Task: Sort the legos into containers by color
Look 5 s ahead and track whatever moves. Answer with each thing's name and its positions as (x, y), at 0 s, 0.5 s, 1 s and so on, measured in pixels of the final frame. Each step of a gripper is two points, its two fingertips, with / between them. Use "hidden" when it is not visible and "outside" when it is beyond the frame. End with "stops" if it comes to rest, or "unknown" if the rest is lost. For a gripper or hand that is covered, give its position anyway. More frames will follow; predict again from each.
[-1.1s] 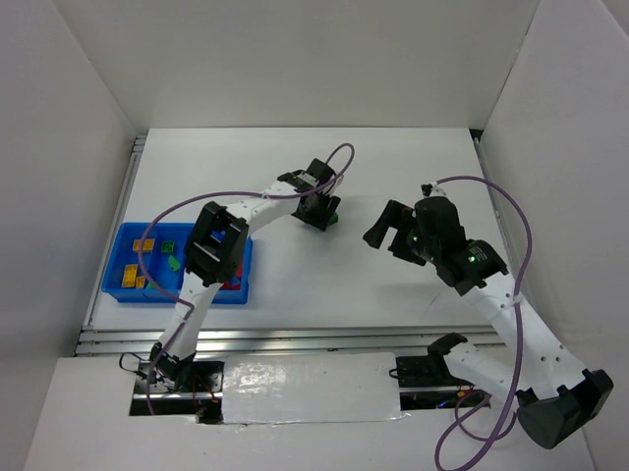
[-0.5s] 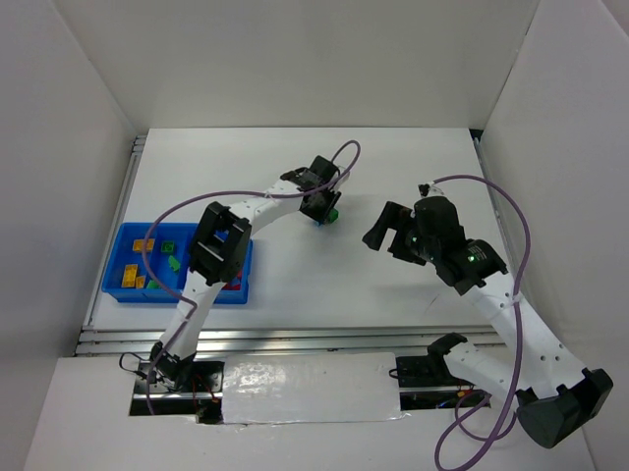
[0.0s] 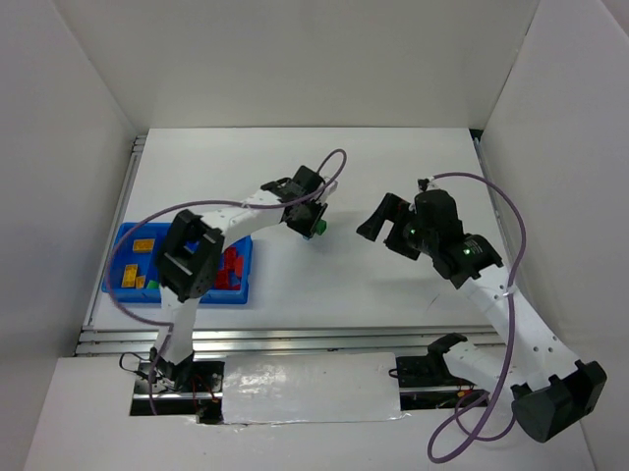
green lego brick: (320, 227) (331, 211) (328, 213) (326, 220) (323, 215) (331, 225) (334, 230) (328, 234) (322, 233) stops
long teal lego brick: (312, 230) (322, 207) (320, 209) (318, 216) (316, 214) (282, 208) hidden (197, 256) (195, 257) hidden (195, 257)
robot's left gripper: (305, 231)/(312, 235) (314, 218)/(322, 223) (310, 225)/(318, 229) (309, 227)/(317, 231) (307, 226)/(315, 230) (273, 218)/(283, 220) (190, 229)/(201, 226) (176, 260)/(209, 252) (214, 221)/(245, 220) (293, 218)/(310, 243) (313, 224)/(322, 246)
robot's right gripper: (359, 229)/(387, 242) (334, 213)/(347, 227) (329, 210)/(336, 217) (327, 213)/(337, 222) (318, 216)/(324, 221) (329, 227)/(335, 228) (333, 233)/(340, 234) (328, 237)/(335, 238) (318, 230)/(326, 231) (315, 227)/(317, 232) (317, 232)/(318, 238)

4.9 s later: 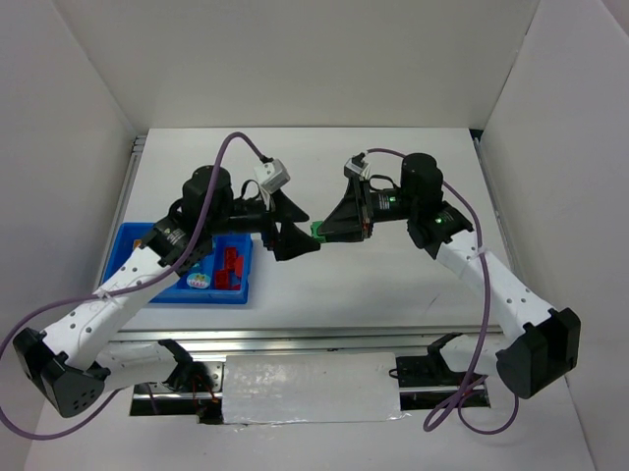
green lego brick: (317, 232) (317, 232) (316, 233) (316, 229) (315, 224) (313, 223) (311, 217) hidden (171, 242) (177, 244) (179, 244)
robot's left gripper: (309, 218)/(321, 244) (317, 232)/(322, 245) (307, 211)/(321, 236) (313, 216)/(323, 242) (320, 223)/(324, 236) (315, 214)/(326, 236) (318, 219)/(323, 230) (259, 195)/(272, 198) (160, 244)/(173, 237) (152, 256)/(181, 240) (143, 214)/(178, 197)
robot's right gripper: (317, 231)/(318, 238) (316, 232)/(318, 238) (314, 237)/(316, 245) (315, 227)/(314, 238) (314, 223)/(313, 235) (314, 225)/(313, 236) (313, 216)/(311, 242) (327, 212)/(328, 239) (331, 225)/(342, 244) (333, 229)/(348, 245) (384, 189)/(416, 196)

